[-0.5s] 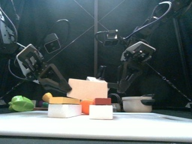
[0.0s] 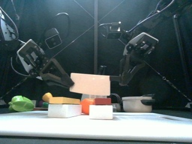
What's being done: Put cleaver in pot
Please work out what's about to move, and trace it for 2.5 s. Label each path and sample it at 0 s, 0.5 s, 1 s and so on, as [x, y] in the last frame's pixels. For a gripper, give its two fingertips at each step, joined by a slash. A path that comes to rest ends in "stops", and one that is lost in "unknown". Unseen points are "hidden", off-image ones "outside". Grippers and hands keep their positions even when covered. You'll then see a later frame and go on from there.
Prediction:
cleaver with black handle: [93, 84] [110, 87] [126, 83] [128, 77] [134, 81] [136, 82]
left gripper: [74, 83]/[71, 87] [81, 67]/[80, 74] [76, 44]/[75, 51] [68, 34]/[68, 41] [67, 37]/[67, 44] [67, 38]/[67, 45]
right gripper: [124, 85]/[121, 84] [140, 86]/[137, 84] [153, 79]/[151, 78] [150, 72]/[148, 70] [154, 74]/[152, 72] [156, 75]/[153, 73]

